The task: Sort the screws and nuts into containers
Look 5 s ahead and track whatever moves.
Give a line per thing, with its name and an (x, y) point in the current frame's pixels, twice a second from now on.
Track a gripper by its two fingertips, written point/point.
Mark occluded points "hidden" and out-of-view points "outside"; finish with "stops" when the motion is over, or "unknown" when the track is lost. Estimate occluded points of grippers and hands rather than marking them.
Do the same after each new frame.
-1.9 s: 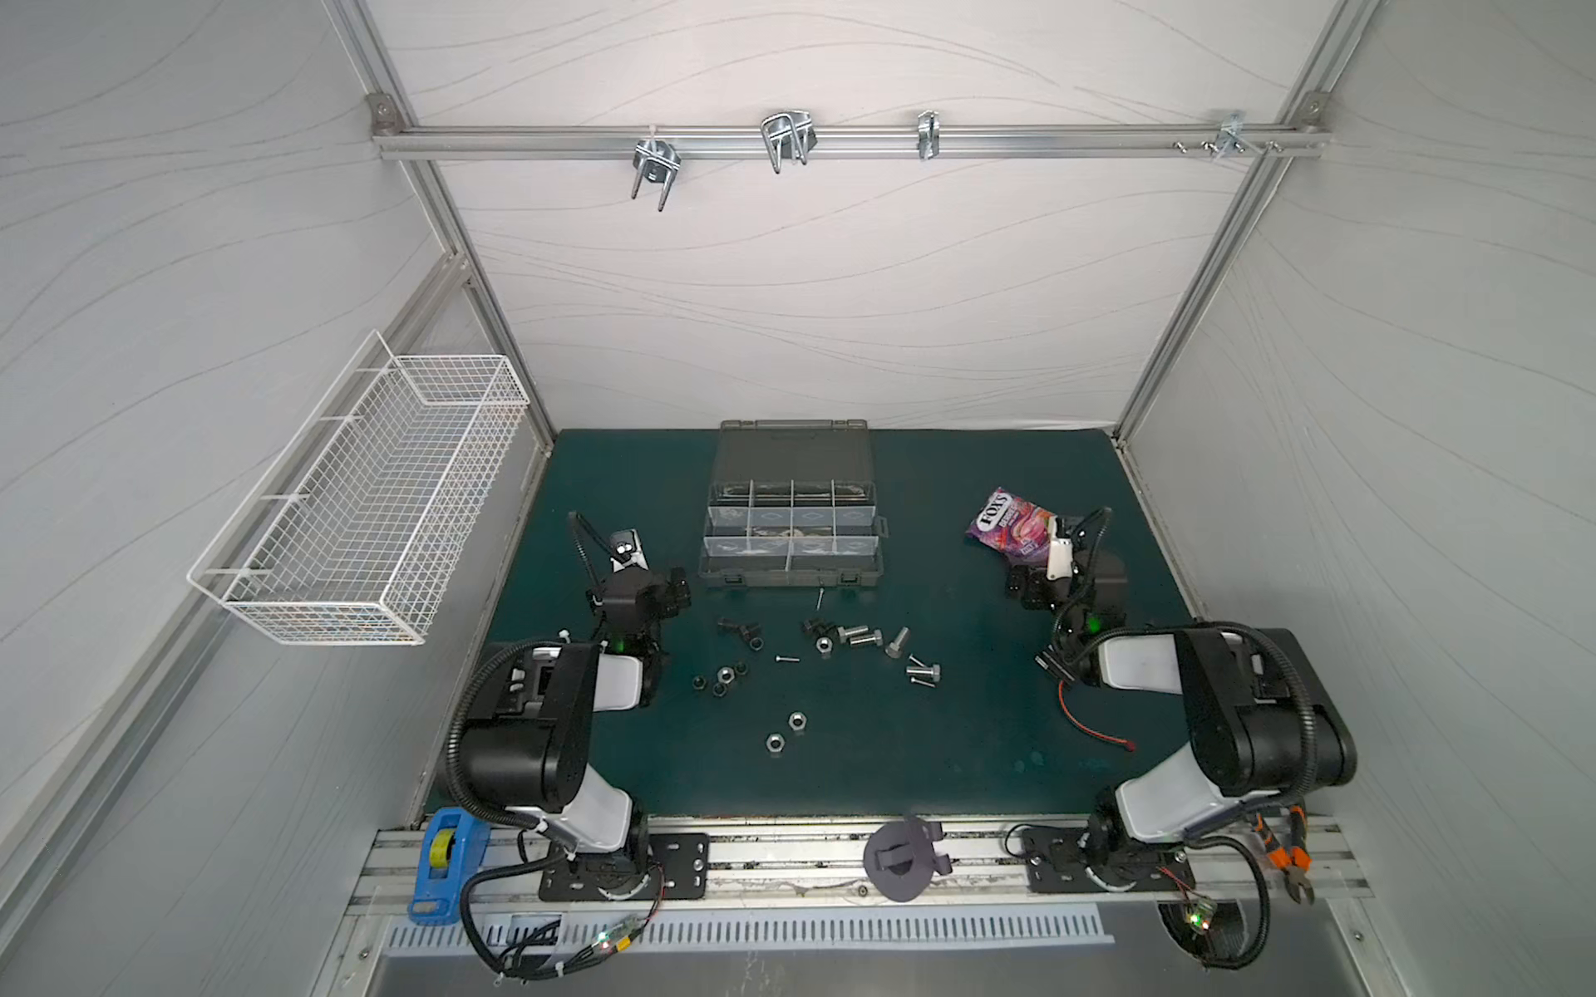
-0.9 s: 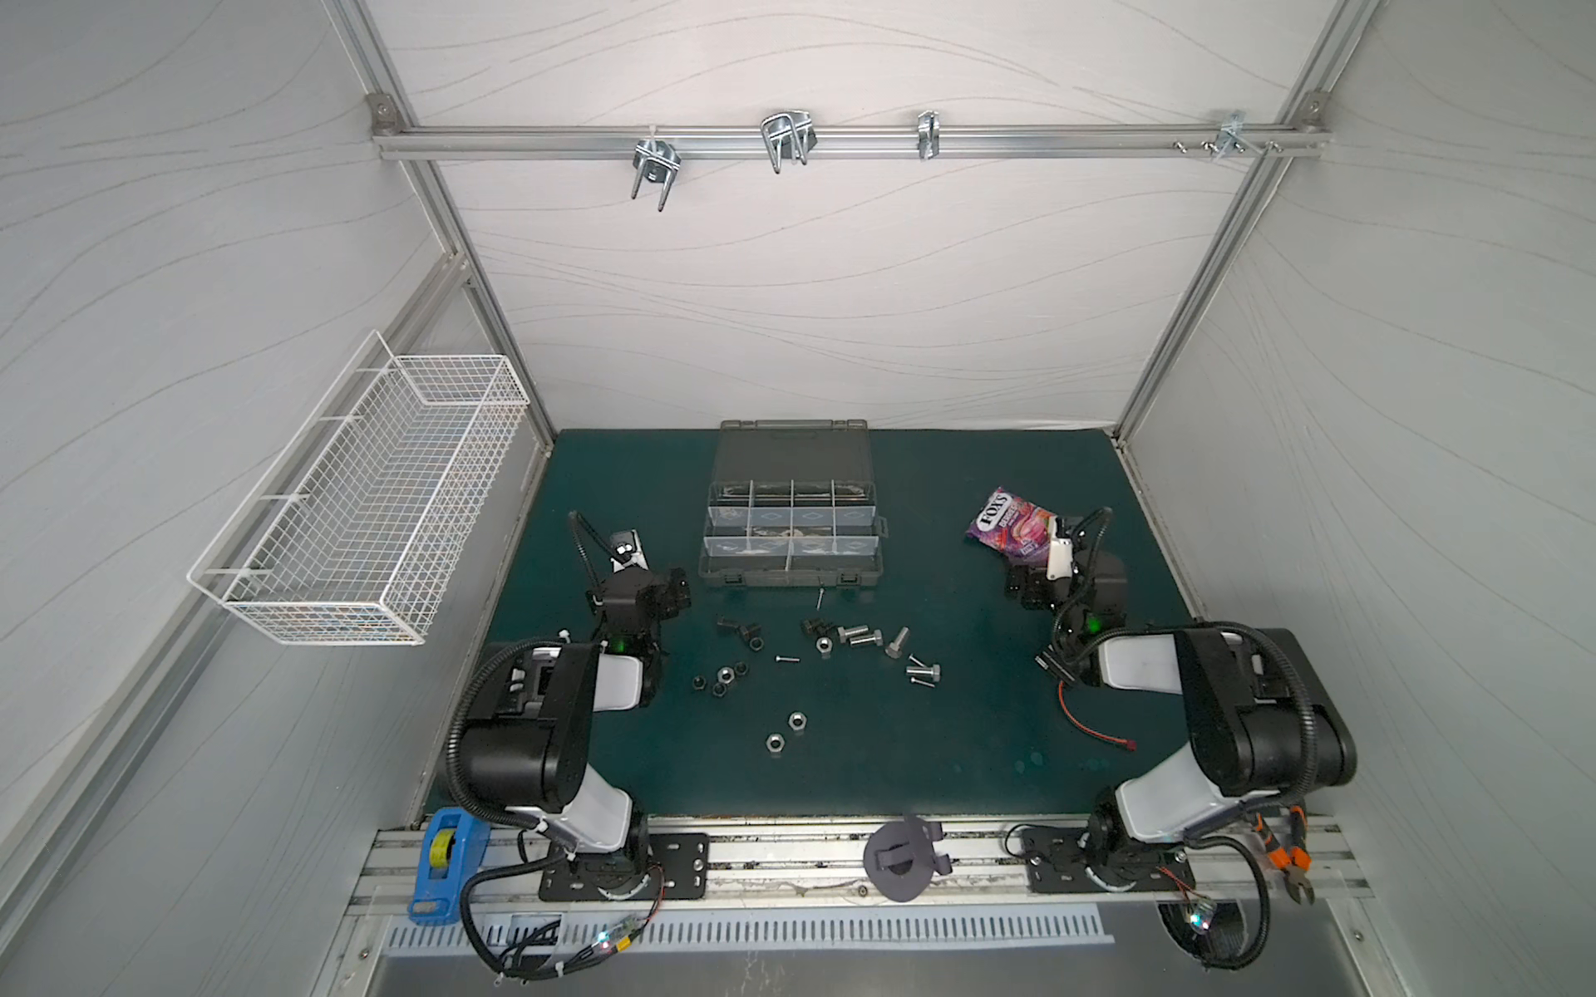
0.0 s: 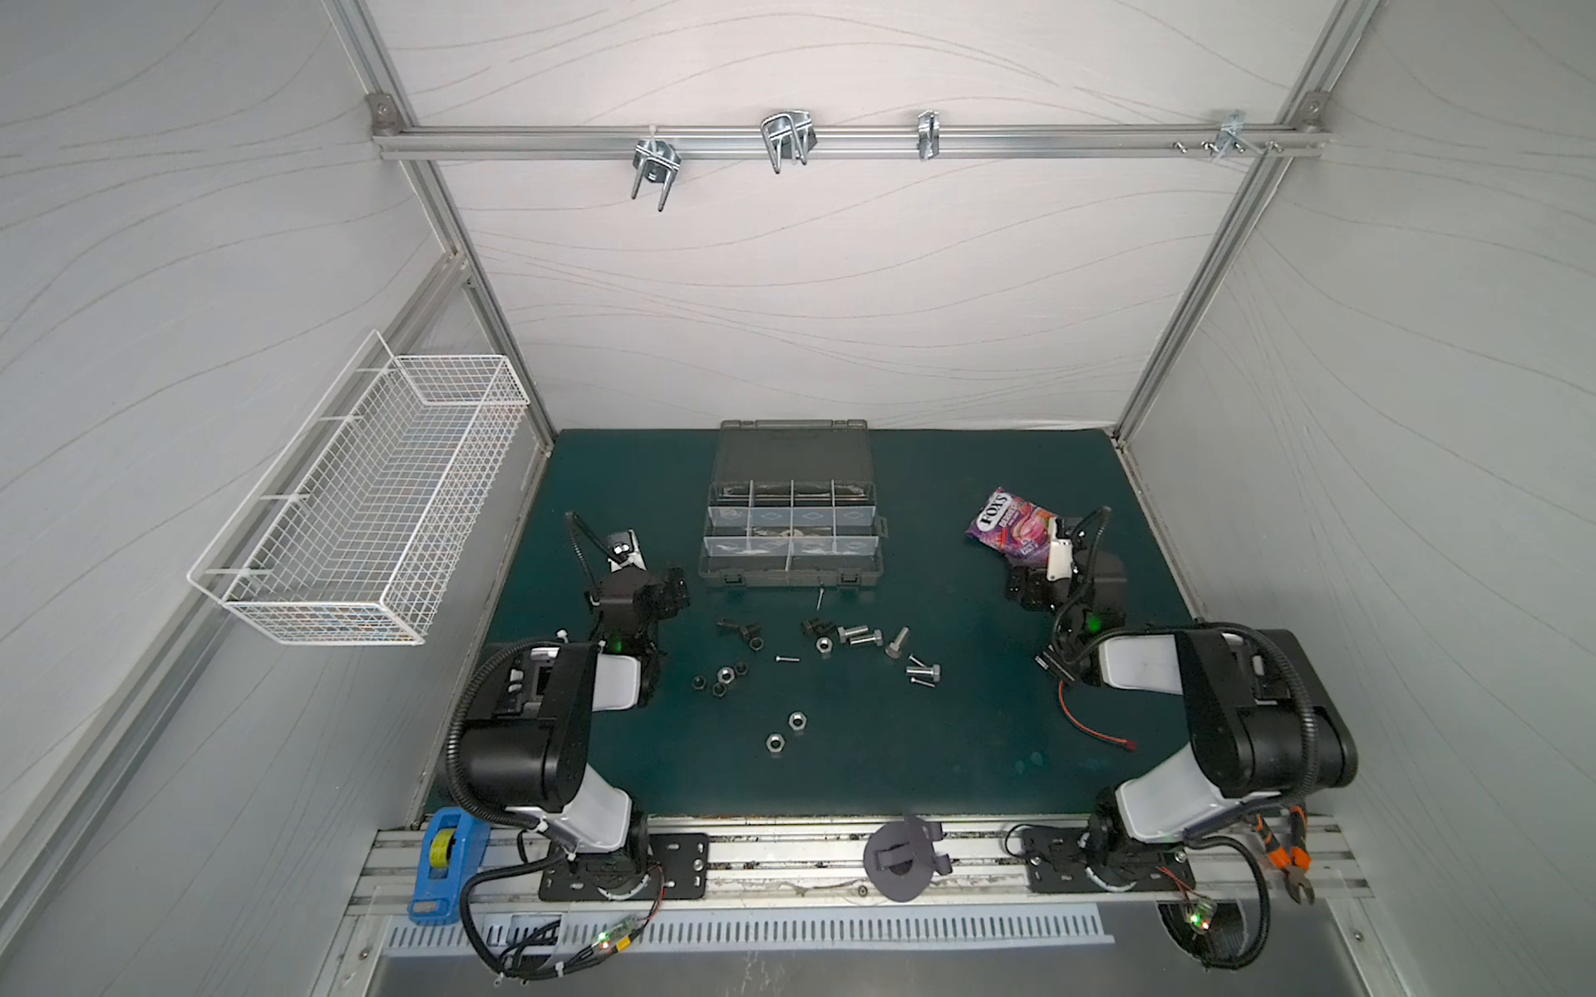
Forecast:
left gripper: (683, 578)/(686, 601) (663, 561)/(668, 583) (721, 578)/(713, 601) (737, 610)/(719, 631) (748, 624)/(724, 644) (753, 625)/(728, 644) (753, 623)/(728, 638) (745, 625)/(730, 633) (739, 622)/(729, 627) (740, 594)/(729, 599) (750, 567)/(740, 572)
right gripper: (1007, 571)/(1007, 593) (1015, 551)/(1013, 573) (1028, 541)/(1020, 563) (1022, 546)/(1016, 569) (1018, 551)/(1013, 574) stops

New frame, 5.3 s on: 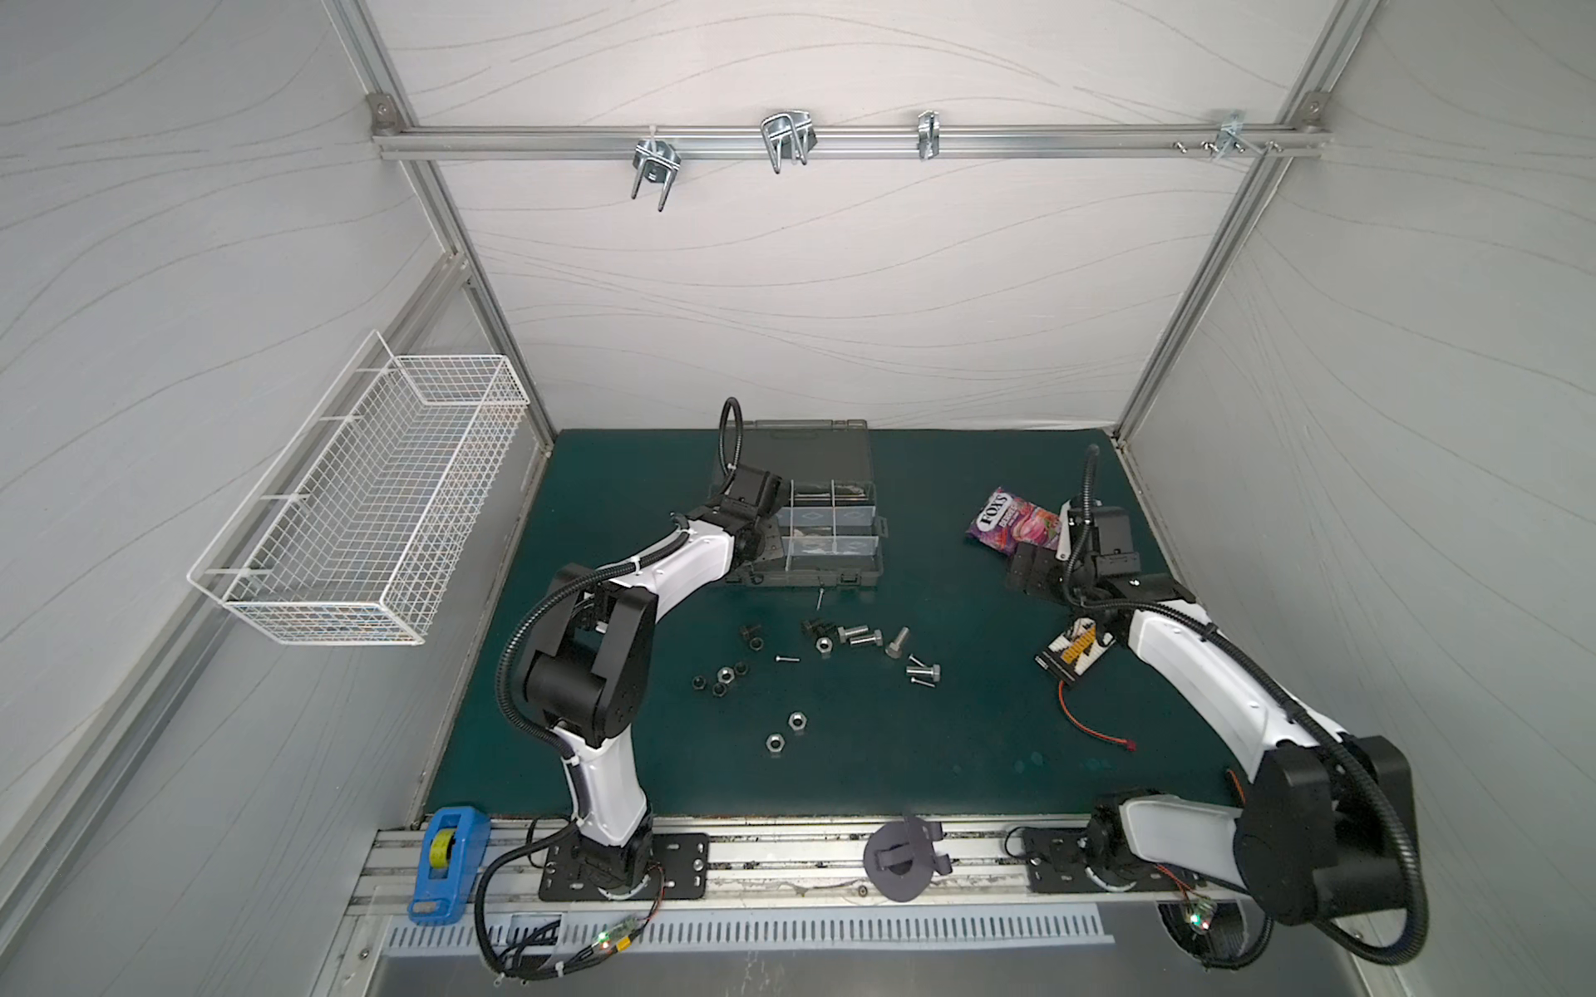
left gripper: (761, 558)/(751, 563) (764, 564)/(753, 567) (767, 561)/(751, 565) (764, 571)/(743, 578) (759, 608)/(736, 619) (764, 633)/(739, 644) (769, 635)/(743, 644) (770, 633)/(742, 640) (767, 633)/(741, 637) (761, 633)/(745, 634) (764, 616)/(754, 616)

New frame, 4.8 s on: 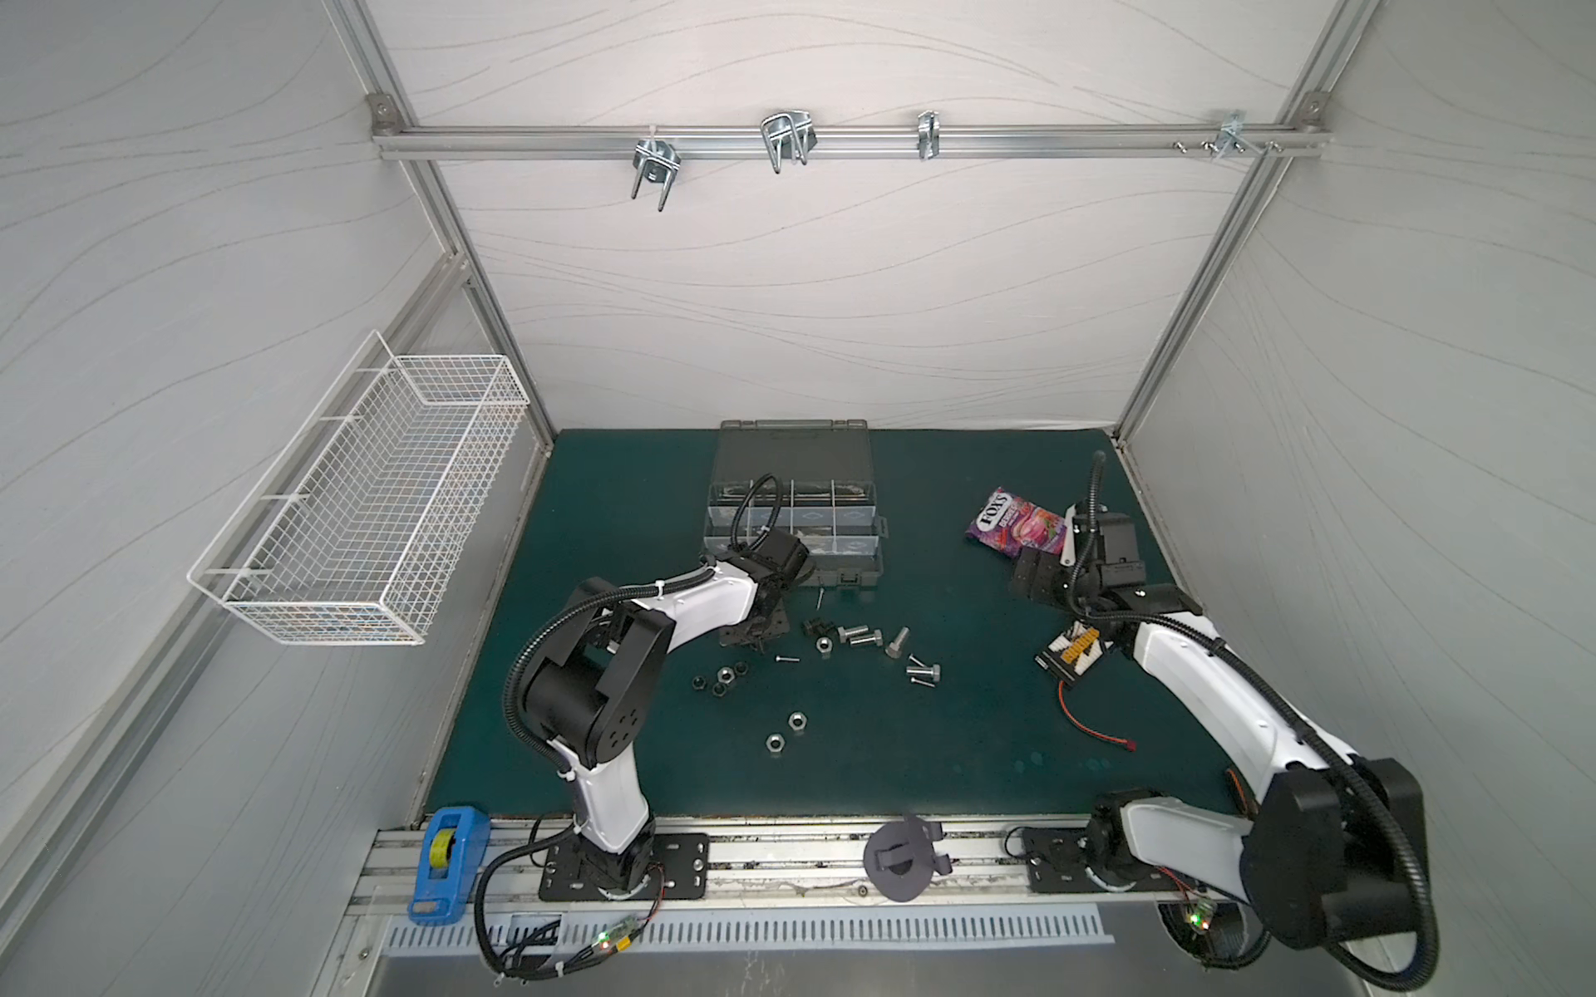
left gripper: (758, 633)/(748, 633) (771, 596)/(761, 596) (766, 553)/(756, 553) (774, 560)/(762, 560) (775, 564)/(759, 564) (779, 568)/(759, 567) (798, 616)/(775, 613) (813, 636)/(790, 631) stops

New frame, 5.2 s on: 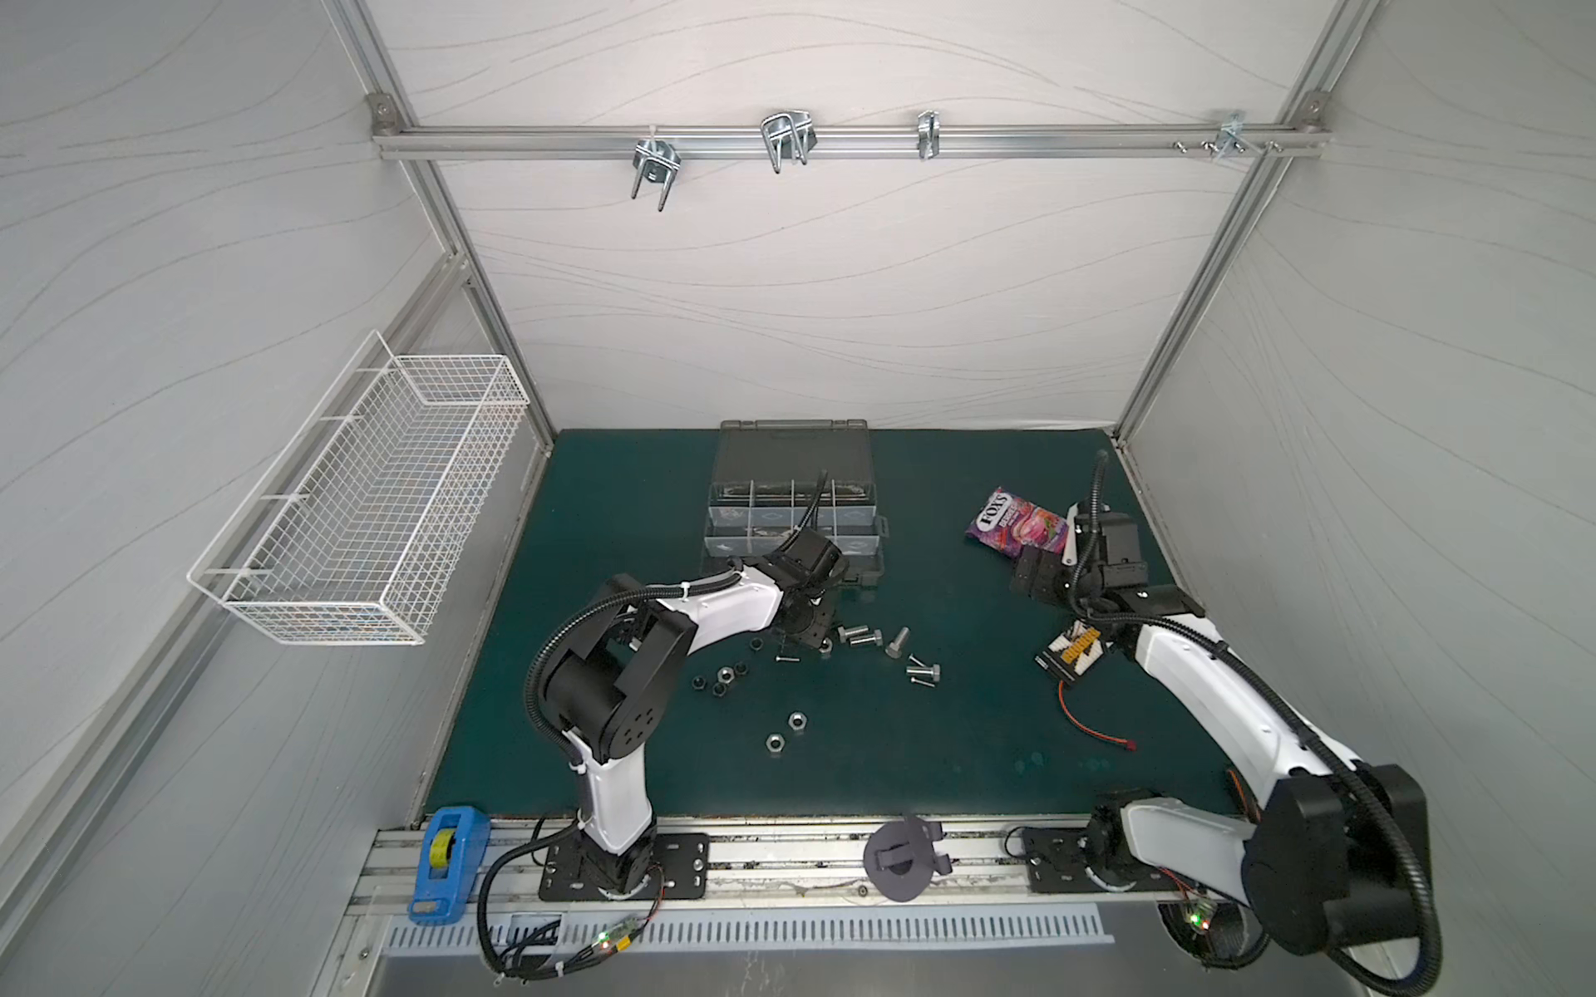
left gripper: (818, 641)/(798, 638) (813, 638)/(803, 636) (808, 646)/(798, 643) (781, 620)/(771, 618) (731, 582)/(721, 585) (731, 568)/(721, 571) (732, 568)/(719, 571) (734, 565)/(714, 569) (762, 582)/(742, 585) (816, 621)/(795, 621) (832, 636)/(809, 635)

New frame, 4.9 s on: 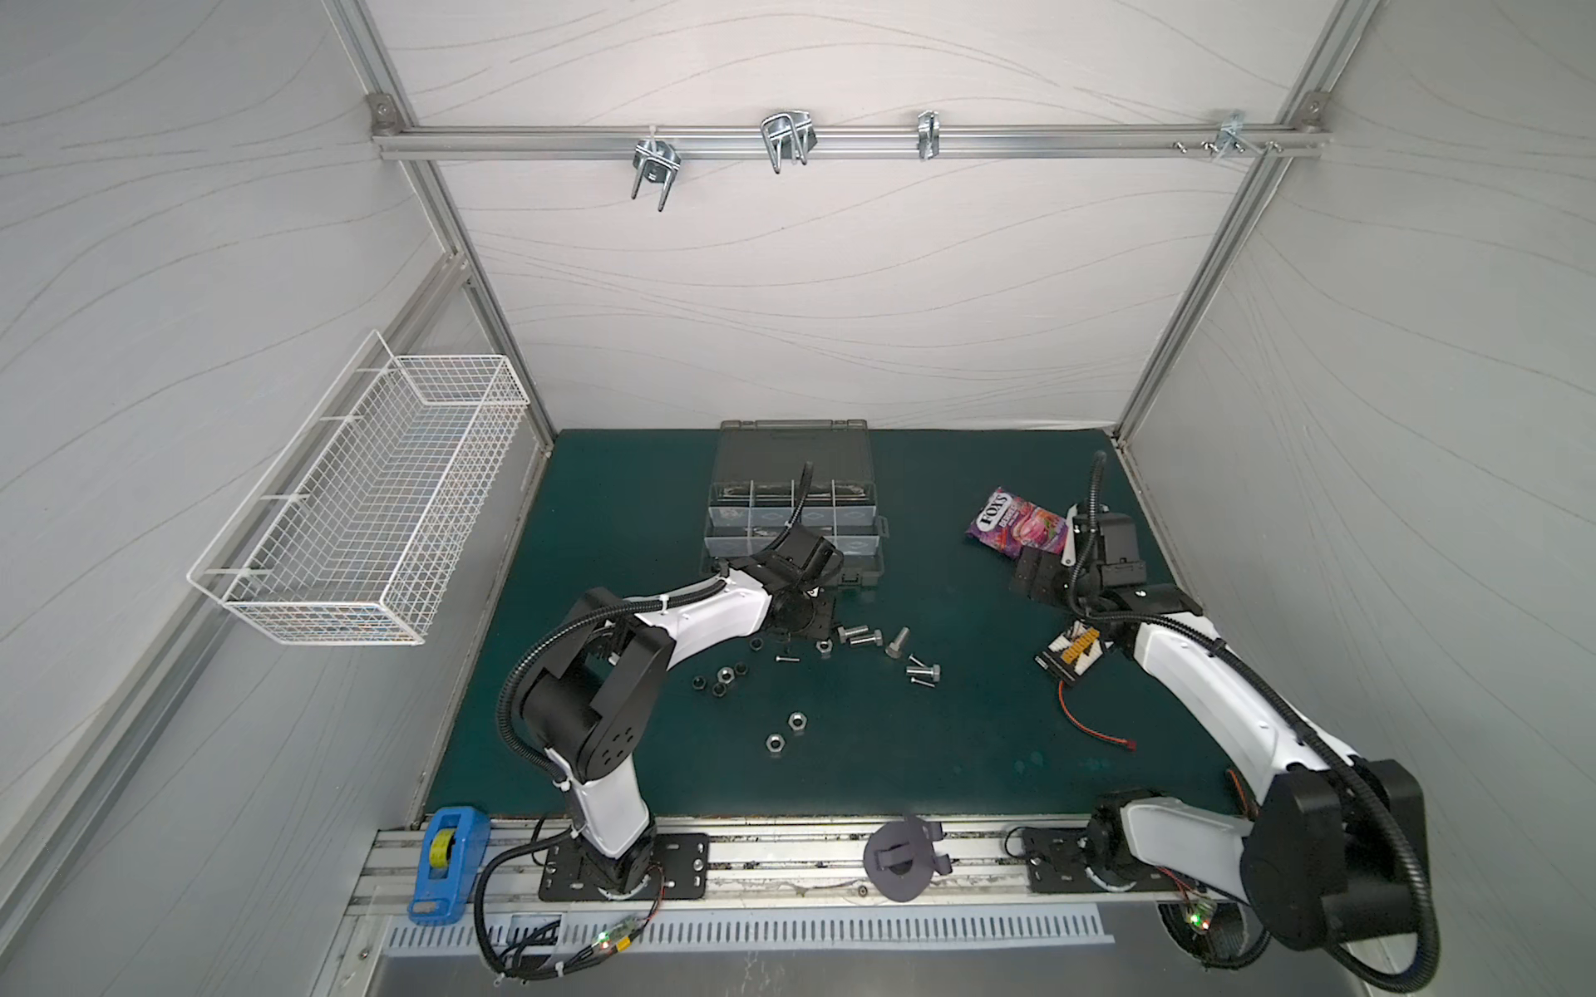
left gripper: (830, 636)/(808, 636) (835, 636)/(812, 634) (837, 633)/(815, 631) (837, 631)/(818, 628) (835, 631)/(821, 628) (832, 632)/(822, 629) (823, 636)/(813, 633) (799, 613)/(789, 611) (759, 560)/(749, 563) (746, 560)/(736, 562) (745, 562)/(731, 565)

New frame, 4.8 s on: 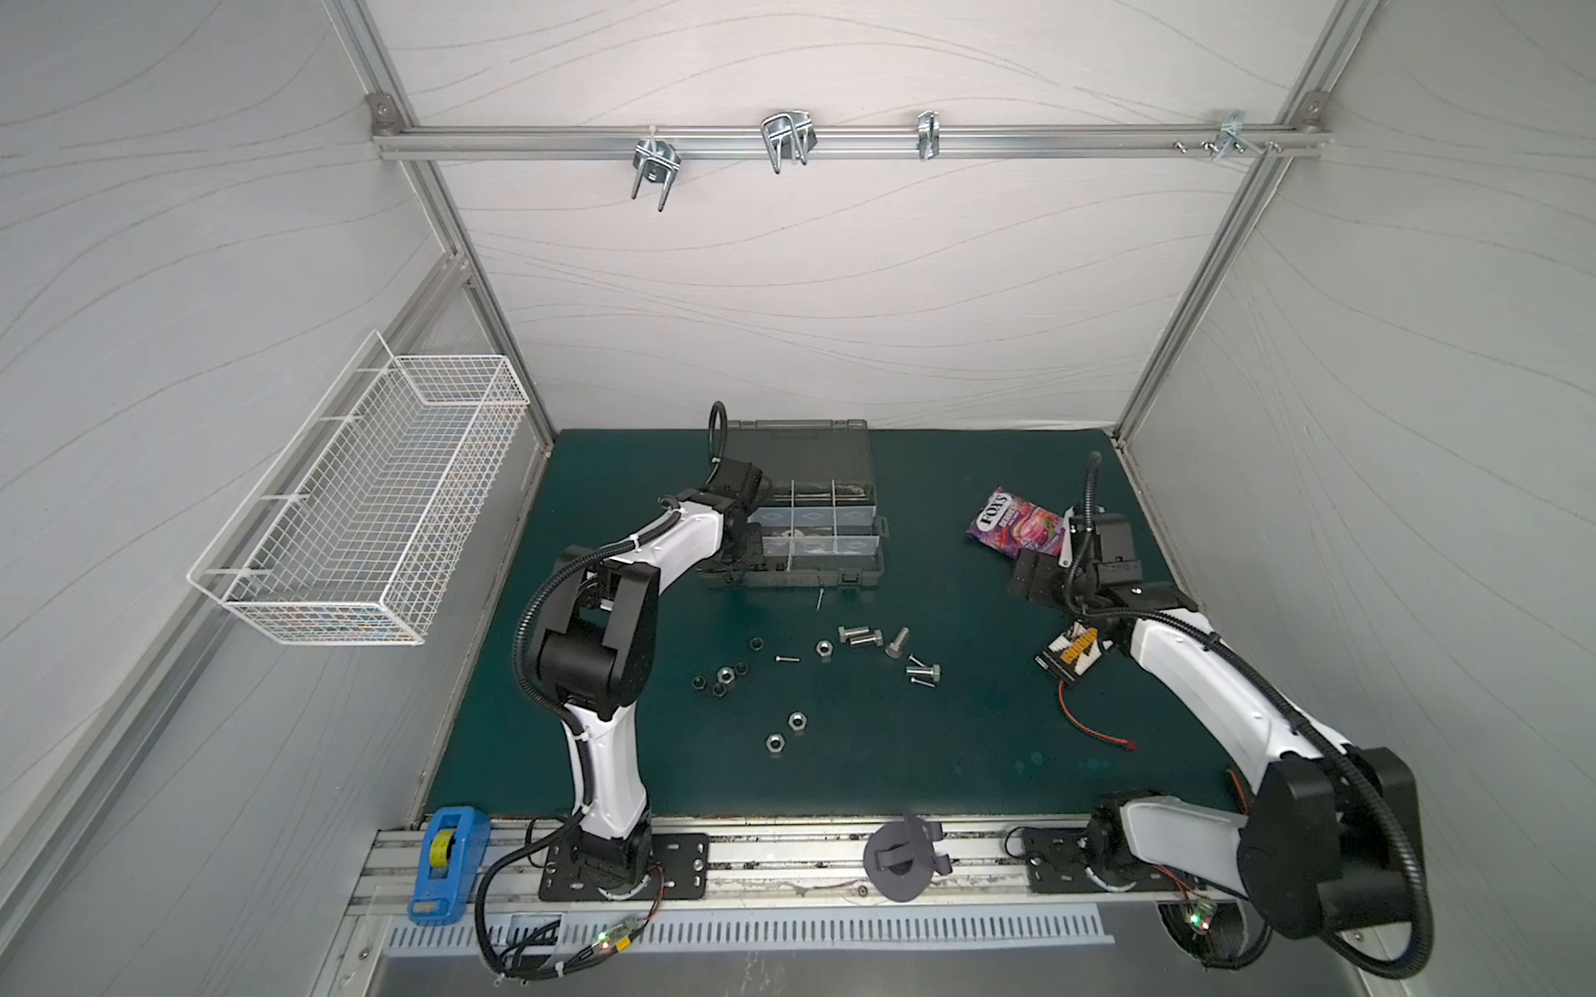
left gripper: (743, 563)/(733, 566) (748, 561)/(728, 563) (750, 575)/(732, 585) (728, 602)/(721, 624) (706, 638)/(701, 660) (709, 648)/(701, 670) (712, 655)/(702, 677) stops
right gripper: (1015, 561)/(1010, 586) (1007, 563)/(1002, 588) (984, 569)/(981, 594) (944, 596)/(944, 621) (925, 629)/(928, 654) (914, 646)/(920, 670) (904, 657)/(915, 678) (906, 661)/(920, 678) (910, 666)/(920, 678) (913, 668)/(920, 675) (906, 647)/(914, 655)

